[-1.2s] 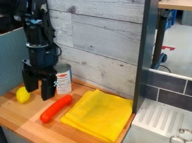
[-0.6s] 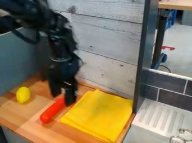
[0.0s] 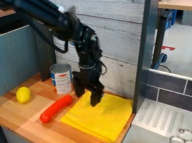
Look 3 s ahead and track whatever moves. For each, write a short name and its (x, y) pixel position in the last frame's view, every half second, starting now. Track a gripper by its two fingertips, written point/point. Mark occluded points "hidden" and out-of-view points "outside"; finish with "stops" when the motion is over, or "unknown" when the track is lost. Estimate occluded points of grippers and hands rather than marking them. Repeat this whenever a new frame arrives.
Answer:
yellow folded cloth: (100, 114) (99, 116) (94, 123) (89, 130) (86, 134) stops
black robot gripper: (80, 96)/(94, 106) (86, 106)/(100, 114) (81, 117)/(96, 125) (75, 128)/(91, 136) (72, 131)/(89, 140) (74, 117)/(90, 128) (76, 96)/(92, 107)

